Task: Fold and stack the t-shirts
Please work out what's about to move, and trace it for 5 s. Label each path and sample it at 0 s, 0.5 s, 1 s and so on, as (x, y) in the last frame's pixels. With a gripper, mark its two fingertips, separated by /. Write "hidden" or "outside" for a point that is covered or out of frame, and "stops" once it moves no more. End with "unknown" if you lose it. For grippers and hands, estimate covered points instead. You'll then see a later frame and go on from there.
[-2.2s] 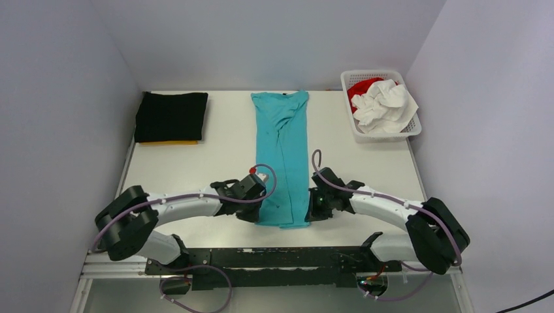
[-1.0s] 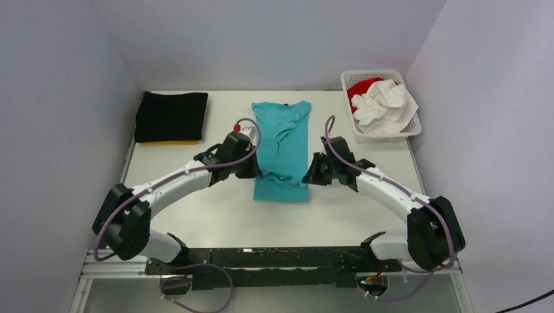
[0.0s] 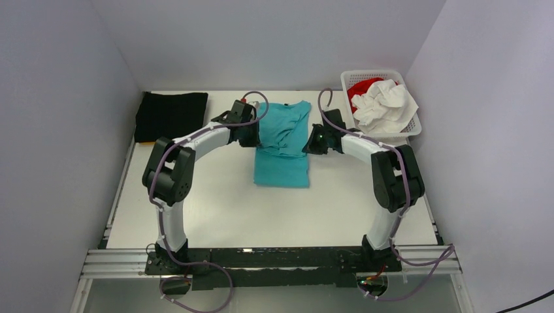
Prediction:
teal t-shirt: (282, 144) (281, 144) (281, 144) (281, 144) (281, 144) (281, 144) (281, 144) (282, 144) (279, 165) (276, 176) (277, 172)
robot's left gripper: (260, 146)/(260, 146) (243, 146)/(263, 143) (228, 185)/(248, 180) (226, 187)/(246, 182) (242, 183)/(258, 179) (253, 181)/(261, 179) (259, 181)/(259, 181) (259, 181)/(259, 181) (252, 202)/(252, 202) (248, 207)/(248, 207) (251, 165)/(251, 165)
robot's right gripper: (303, 151)/(304, 151) (296, 136)/(316, 143) (270, 166)/(289, 165) (266, 134)/(286, 134) (294, 132)/(315, 136) (303, 164)/(321, 171) (301, 174)/(312, 179) (304, 183)/(304, 183) (301, 201)/(301, 201) (295, 215)/(295, 215) (301, 173)/(301, 173)

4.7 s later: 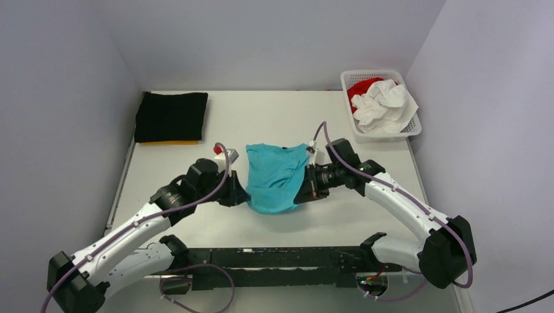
teal t-shirt: (276, 177) (277, 170) (278, 165) (279, 160) (280, 159) (280, 159) (281, 158) (281, 158) stops
robot's left gripper: (249, 196)/(249, 196) (252, 153)/(252, 153) (253, 139)/(253, 139) (253, 137)/(255, 137) (252, 134)/(271, 131) (270, 135)/(286, 132) (268, 139)/(285, 135) (256, 123)/(274, 122) (245, 154)/(265, 152) (262, 149)/(279, 152) (273, 150)/(274, 150)
robot's right gripper: (294, 201)/(294, 201) (304, 162)/(304, 162) (304, 145)/(304, 145) (303, 143)/(304, 143) (295, 131)/(312, 139) (285, 134)/(298, 144) (286, 131)/(300, 140) (321, 114)/(340, 122) (345, 136)/(365, 148) (346, 142)/(367, 153) (348, 142)/(369, 153)

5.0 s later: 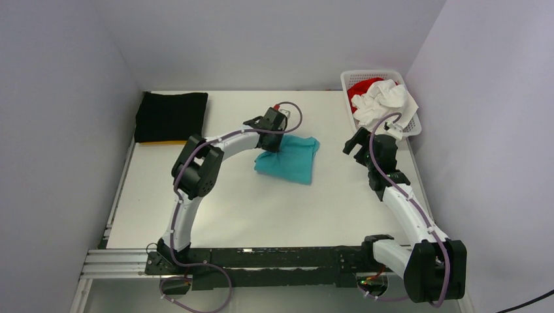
teal t-shirt: (287, 158) (255, 147) (222, 123) (197, 113) (190, 108) (184, 104) (175, 108) (169, 110) stops
robot's left gripper: (274, 150)/(275, 150) (241, 135)/(241, 135) (212, 110)/(212, 110) (191, 96)/(191, 97) (182, 85)/(183, 86) (173, 87)/(174, 87) (163, 94)/(164, 94) (145, 93)/(168, 97) (155, 102)/(178, 98) (181, 146)/(204, 141) (182, 165)/(204, 160)
robot's right gripper: (348, 142)/(369, 153) (350, 142)/(372, 153) (353, 140)/(375, 151) (352, 143)/(374, 154) (351, 143)/(373, 154) (352, 143)/(374, 154) (353, 143)/(375, 155) (356, 146)/(378, 157) (358, 142)/(381, 154) (354, 149)/(376, 160) (351, 152)/(373, 163)

